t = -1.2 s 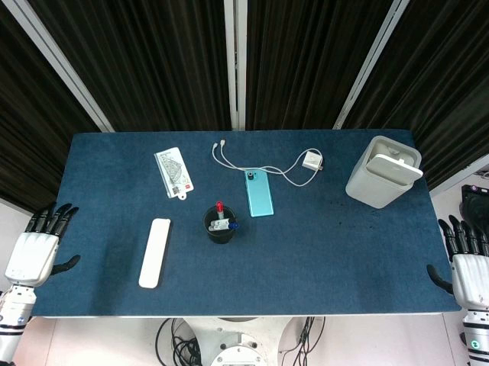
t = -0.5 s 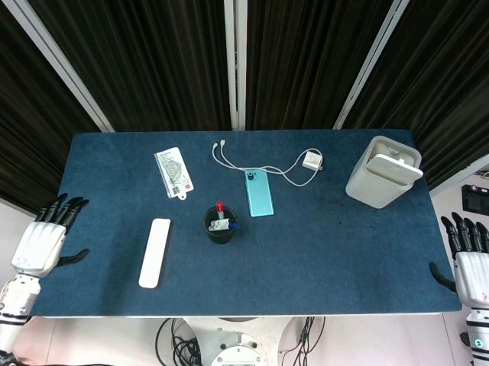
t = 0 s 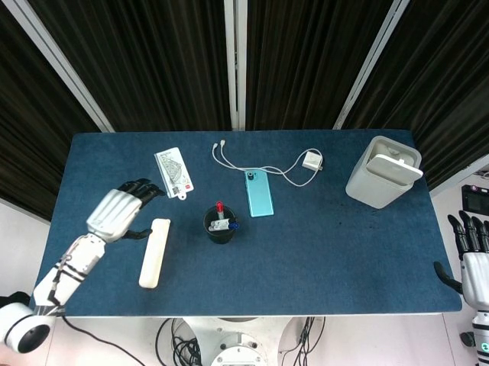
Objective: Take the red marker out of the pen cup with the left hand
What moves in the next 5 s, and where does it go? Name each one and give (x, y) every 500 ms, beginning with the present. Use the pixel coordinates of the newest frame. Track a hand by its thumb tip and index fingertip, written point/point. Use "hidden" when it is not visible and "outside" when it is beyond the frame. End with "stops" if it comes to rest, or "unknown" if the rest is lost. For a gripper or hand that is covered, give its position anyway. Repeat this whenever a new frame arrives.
red marker: (220, 212) (220, 212) (220, 212) (220, 212) (220, 212) (220, 212) (221, 213) (222, 212) (219, 204) (189, 180) (161, 186)
left robot hand: (151, 231)/(164, 194) (189, 223)/(202, 194) (210, 217)/(222, 194) (212, 216)/(221, 197) (212, 215)/(220, 200) (214, 212)/(221, 201) (216, 209)/(221, 202) (215, 208)/(220, 201) (212, 203)/(216, 193) (180, 181)/(180, 170) (152, 185)/(151, 176)
right robot hand: (436, 263)/(449, 216) (437, 264)/(450, 217) (439, 264)/(454, 217) (443, 265)/(460, 218) stops

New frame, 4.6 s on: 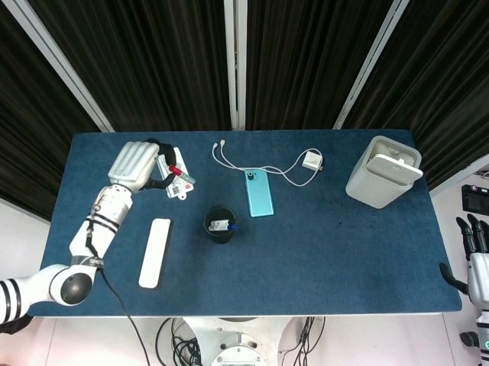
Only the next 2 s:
red marker: (182, 175) (156, 188) (152, 197) (157, 191) (157, 191)
left robot hand: (173, 175)/(172, 165) (147, 188)/(146, 178) (144, 196)/(141, 181) (138, 187)/(136, 140) (89, 246)/(89, 200)

